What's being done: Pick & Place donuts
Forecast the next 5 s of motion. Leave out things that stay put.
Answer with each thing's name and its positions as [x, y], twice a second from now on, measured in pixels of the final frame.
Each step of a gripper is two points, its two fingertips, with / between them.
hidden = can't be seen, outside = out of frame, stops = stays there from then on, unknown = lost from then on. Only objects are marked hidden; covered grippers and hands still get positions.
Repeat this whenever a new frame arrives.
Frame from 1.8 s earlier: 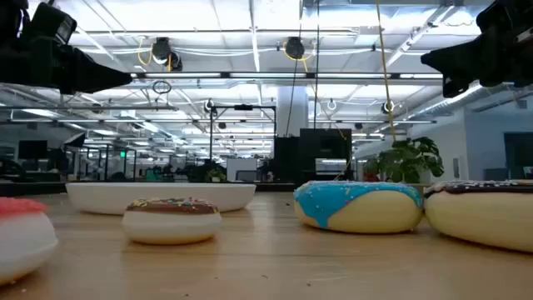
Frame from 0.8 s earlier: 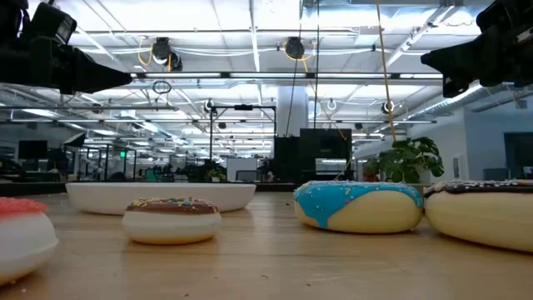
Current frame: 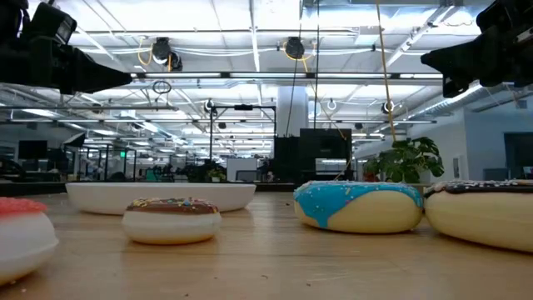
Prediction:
robot's left gripper: [134, 79]/[133, 79] [134, 79]/[133, 79] [134, 79]/[133, 79] [134, 79]/[133, 79] [134, 79]/[133, 79] [134, 79]/[133, 79] [134, 69]/[133, 66] [127, 57]/[125, 53] [156, 13]/[156, 13] [76, 22]/[75, 20] outside

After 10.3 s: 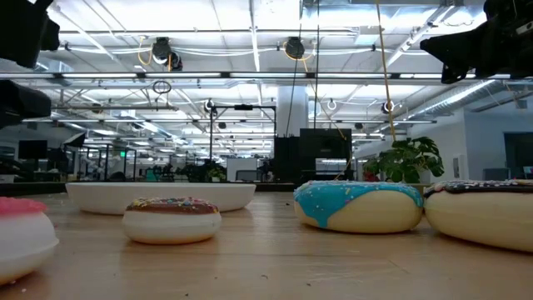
small donut with pale pink icing: hidden hidden hidden hidden hidden [1, 66] [3, 66] [40, 61] [98, 55] [131, 72] [137, 76]
robot's left gripper: outside outside outside outside [3, 88]/outside [0, 90]/outside outside [57, 68]/[9, 36] [117, 76]/[92, 60] [145, 90]/[131, 79] [149, 92]/[138, 82]

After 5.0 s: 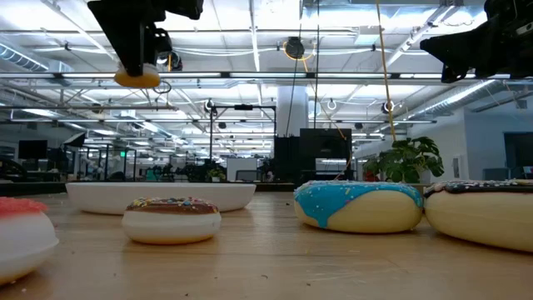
small donut with pale pink icing: [137, 76] [137, 76] [150, 88] [169, 109] [189, 153] [191, 183] [191, 190] stops
robot's left gripper: [149, 92]/[138, 82] [148, 93]/[139, 82] [161, 98]/[156, 92] [179, 120]/[175, 118] [199, 166]/[194, 166] [194, 199]/[188, 203] [200, 195]/[186, 204] [203, 182]/[182, 191] [204, 100]/[199, 87] [170, 93]/[164, 88] [157, 83]/[156, 82]

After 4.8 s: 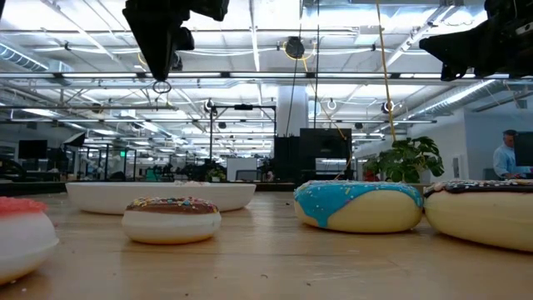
robot's left gripper: [160, 85]/[159, 85] [164, 79]/[164, 78] [161, 76]/[160, 75] [172, 72]/[171, 70] [132, 48]/[129, 44] [83, 30]/[78, 24] outside outside outside outside outside

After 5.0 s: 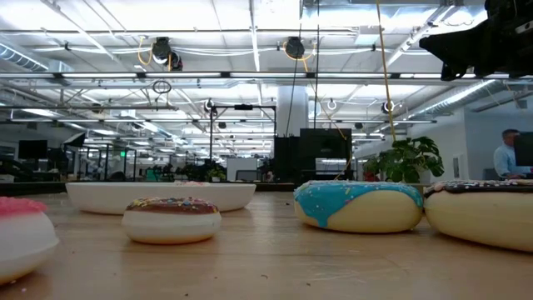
robot's left gripper: outside outside outside outside outside [5, 64]/outside outside outside outside outside outside

